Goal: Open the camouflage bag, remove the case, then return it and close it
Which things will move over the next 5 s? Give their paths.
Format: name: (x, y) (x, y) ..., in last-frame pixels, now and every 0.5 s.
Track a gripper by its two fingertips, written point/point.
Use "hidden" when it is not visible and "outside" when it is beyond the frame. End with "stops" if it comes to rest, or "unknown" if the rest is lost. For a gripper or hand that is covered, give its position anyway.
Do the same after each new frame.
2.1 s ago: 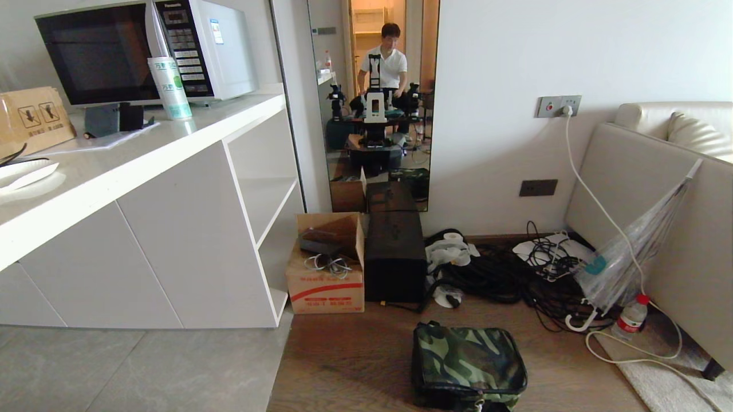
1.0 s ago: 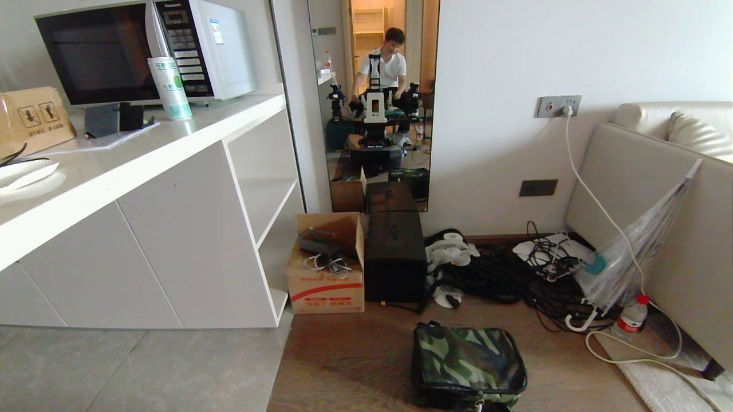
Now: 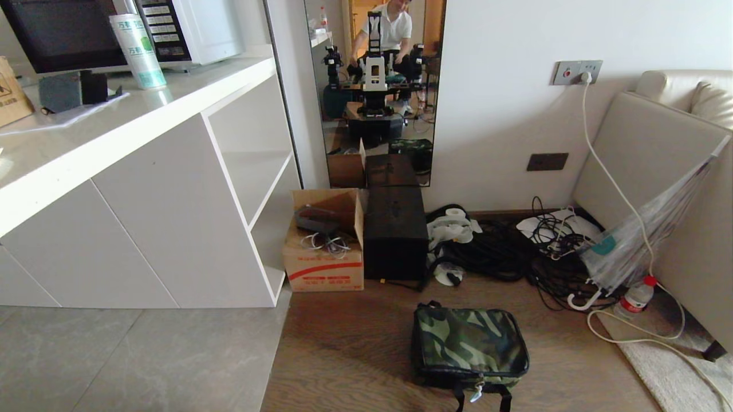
camouflage bag: (470, 347) (472, 330) (473, 313) (475, 297) (478, 288) (481, 279) (482, 276) (482, 276) (482, 276) (488, 264) (495, 251)

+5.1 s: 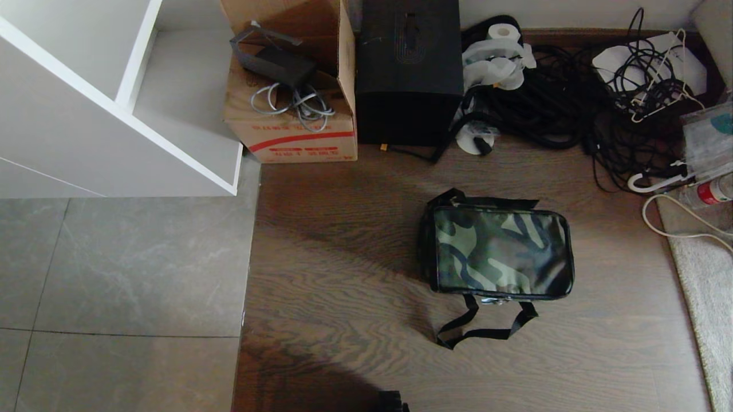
camouflage bag: (496, 250) (499, 243) (497, 232) stops

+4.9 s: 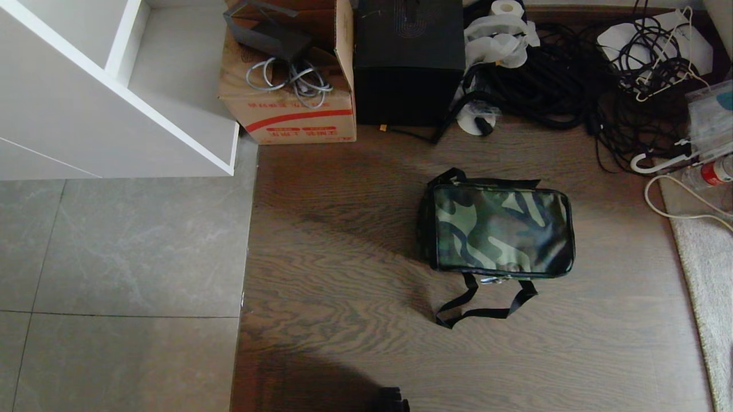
camouflage bag: (496, 229) (496, 229) (496, 229) (496, 229) (496, 229) (496, 229) (496, 229) (496, 226) (496, 222) (494, 208) (494, 198)
robot's right gripper: outside outside outside (621, 299)/(622, 300) (560, 294)/(561, 294) (532, 287)/(533, 287) (519, 286)/(520, 286) (505, 267)/(506, 267) (493, 257)/(494, 257) (481, 239)/(482, 239) (476, 226)/(477, 226)

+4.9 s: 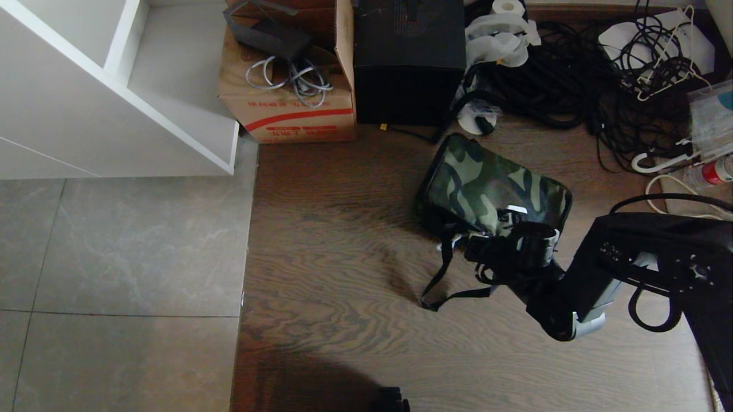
robot's right gripper: (475, 226)/(476, 226) (479, 246)/(480, 246) (497, 274)/(498, 274) (551, 289)/(552, 289) (643, 376)/(644, 376) (722, 403)/(723, 402) outside outside outside outside outside

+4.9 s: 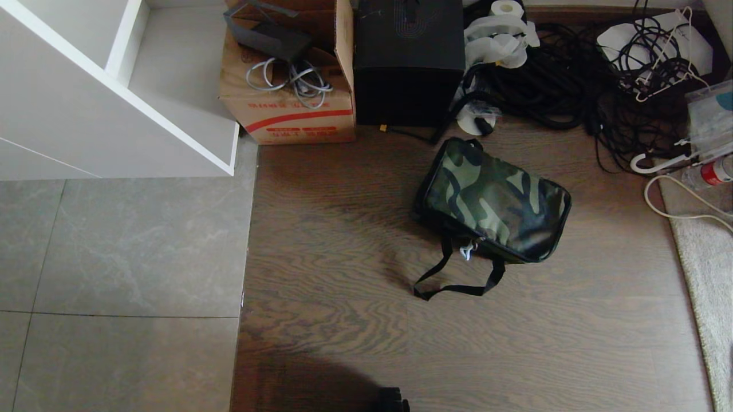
robot's right gripper: outside outside outside outside outside outside (707, 306)/(709, 306) (593, 273)/(593, 273) (542, 266)/(543, 266) (505, 264)/(505, 264) (492, 251)/(493, 251)

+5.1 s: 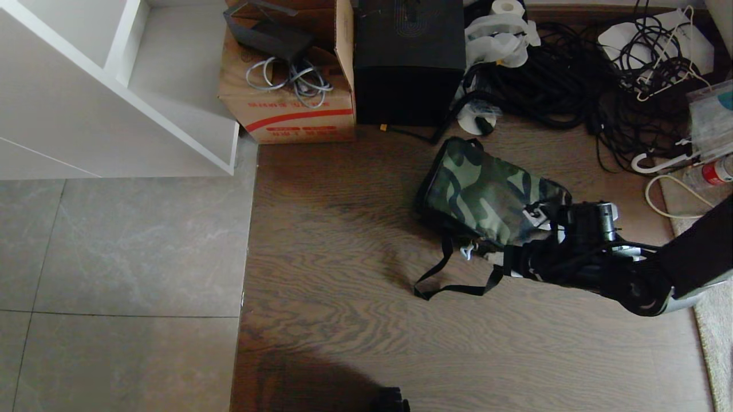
robot's right gripper: (488, 249)/(489, 249) (473, 255)/(481, 255) (461, 248)/(486, 245) (454, 239)/(483, 239) (452, 237)/(483, 241) (452, 233)/(483, 238) (458, 233)/(478, 237) (469, 223)/(470, 223) (473, 247)/(474, 247) (482, 255)/(483, 255) (494, 257)/(495, 256)

